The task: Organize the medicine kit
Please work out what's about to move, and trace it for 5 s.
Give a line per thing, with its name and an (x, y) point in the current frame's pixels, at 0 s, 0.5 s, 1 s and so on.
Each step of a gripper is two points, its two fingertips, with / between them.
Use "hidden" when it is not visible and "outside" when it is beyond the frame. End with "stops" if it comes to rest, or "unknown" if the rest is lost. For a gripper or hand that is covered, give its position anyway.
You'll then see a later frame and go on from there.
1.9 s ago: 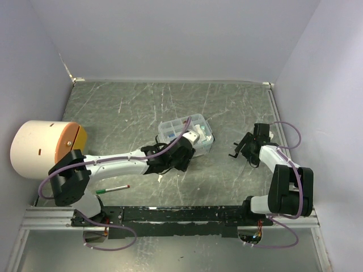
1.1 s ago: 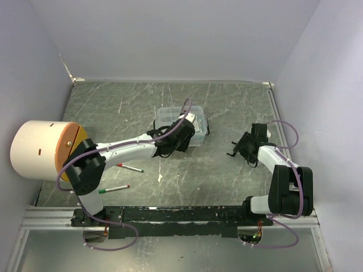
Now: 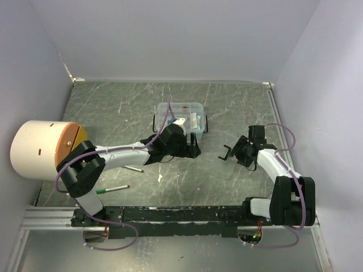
clear lid with black handle: (227, 153) (225, 152) (225, 152) (225, 152) (225, 152) (225, 152) (224, 152) (225, 150) (226, 145) (226, 137) (222, 129)
robot's left gripper: (186, 150)/(200, 152) (188, 155)/(202, 156) (195, 157)/(206, 160) (196, 158)/(205, 160) (195, 158)/(207, 161) (193, 156)/(205, 160) (197, 156)/(205, 159) (200, 159)/(206, 161) (204, 156)/(210, 159) (207, 154)/(213, 157) (203, 141)/(210, 144)
robot's right gripper: (230, 155)/(238, 161) (227, 157)/(238, 165) (226, 153)/(236, 161) (226, 152)/(235, 158) (230, 155)/(236, 160) (226, 157)/(237, 166) (224, 158)/(232, 165) (230, 159)/(236, 165) (238, 148)/(243, 155) (242, 141)/(247, 147) (238, 132)/(243, 138)

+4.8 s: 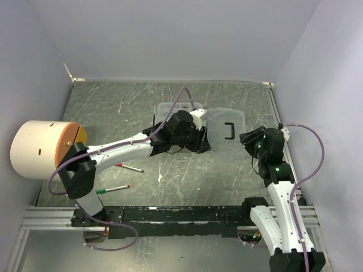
clear lid with black handle: (226, 131) (214, 124) (201, 120) (189, 120) (189, 118) (190, 117) (190, 116) (189, 115) (188, 114) (189, 114) (194, 109)
robot's left gripper: (205, 146)/(211, 149) (196, 132)/(204, 135) (179, 126)/(186, 127) (169, 131)/(176, 131) (168, 132)/(175, 132) (167, 132)/(174, 131) (166, 131)/(174, 130) (163, 130)/(172, 129) (164, 129)/(172, 127) (166, 129)/(173, 127) (156, 122)/(169, 118)
robot's right gripper: (240, 135)/(245, 141) (231, 126)/(235, 131) (210, 121)/(215, 126) (201, 122)/(207, 127) (195, 125)/(207, 132) (194, 128)/(207, 134) (193, 126)/(203, 130) (195, 129)/(201, 131) (195, 129)/(200, 130) (193, 128)/(197, 128) (197, 119)/(198, 120)

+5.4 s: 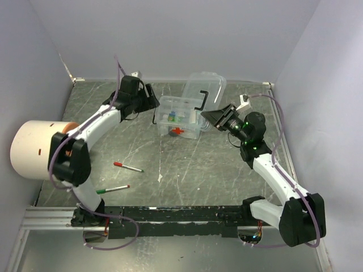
clear medicine box with red cross: (180, 117) (180, 117) (181, 120) (183, 123) (185, 127) stops
clear lid with black handle: (202, 101) (206, 104) (203, 105) (200, 104) (196, 104) (188, 105) (186, 107) (187, 110) (188, 113) stops
robot's left gripper: (146, 108)/(159, 104) (155, 95)/(166, 93) (164, 101)/(170, 100) (162, 114)/(167, 113) (145, 106)/(155, 101) (141, 115)/(152, 108) (145, 116)/(155, 108) (154, 117)/(164, 110) stops
robot's right gripper: (202, 113)/(204, 114) (205, 115)/(207, 116) (208, 113)/(210, 115) (209, 117)/(211, 120) (195, 112)/(196, 115) (182, 109)/(184, 112) (185, 116)/(186, 119) (187, 119)/(187, 122) (188, 119)/(191, 129) (207, 123)/(217, 133) (212, 106)/(224, 109)

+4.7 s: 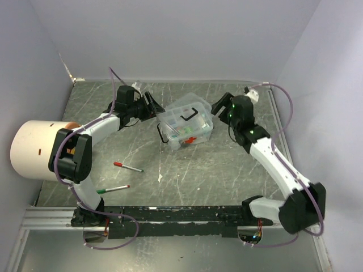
clear medicine box with red cross: (185, 127) (185, 127) (185, 127) (185, 127) (185, 127) (185, 127) (185, 127) (184, 134) stops
clear lid with black handle: (188, 113) (187, 114) (186, 116) (185, 119) (185, 120) (185, 120) (185, 120) (184, 126) stops
robot's left gripper: (156, 116)/(165, 111) (156, 116)/(165, 111) (155, 116)/(164, 112) (156, 117)/(165, 113) (150, 117)/(162, 112) (156, 125)/(166, 120) (159, 125)/(167, 121) (160, 125)/(168, 122) (158, 127)/(168, 122) (150, 114)/(165, 111) (163, 120)/(178, 123)
robot's right gripper: (213, 105)/(226, 113) (207, 105)/(217, 107) (207, 111)/(212, 112) (209, 122)/(214, 123) (210, 120)/(217, 122) (205, 114)/(216, 117) (202, 114)/(208, 116) (205, 129)/(210, 131) (208, 131)/(216, 136) (211, 127)/(220, 134) (219, 137)/(225, 146)

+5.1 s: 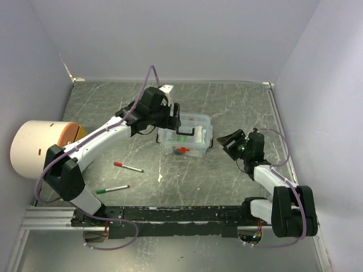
robot's left gripper: (166, 121)/(180, 124) (175, 121)/(190, 126) stops
robot's right gripper: (218, 139)/(224, 147) (215, 135)/(218, 140) (210, 135)/(212, 139) (213, 135)/(214, 136) (216, 131)/(217, 132) (216, 132)/(220, 137) (210, 137)/(212, 140) (212, 134)/(213, 136) (213, 130)/(214, 133) (211, 127)/(212, 131) (207, 127)/(211, 130)

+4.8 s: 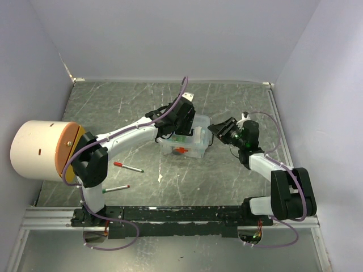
robot's left gripper: (175, 123)/(188, 128) (175, 123)/(187, 127) (175, 123)/(187, 127) (175, 123)/(187, 127) (175, 123)/(187, 127) (172, 122)/(187, 126) (144, 112)/(162, 109) (135, 126)/(148, 117) (149, 135)/(156, 125) (156, 137)/(158, 126) (156, 134)/(155, 124)
robot's right gripper: (208, 127)/(211, 130) (207, 126)/(211, 130) (207, 126)/(213, 130) (207, 126)/(212, 129) (207, 126)/(210, 127) (206, 127)/(213, 130) (198, 120)/(210, 123) (169, 123)/(182, 121) (164, 127)/(176, 124) stops

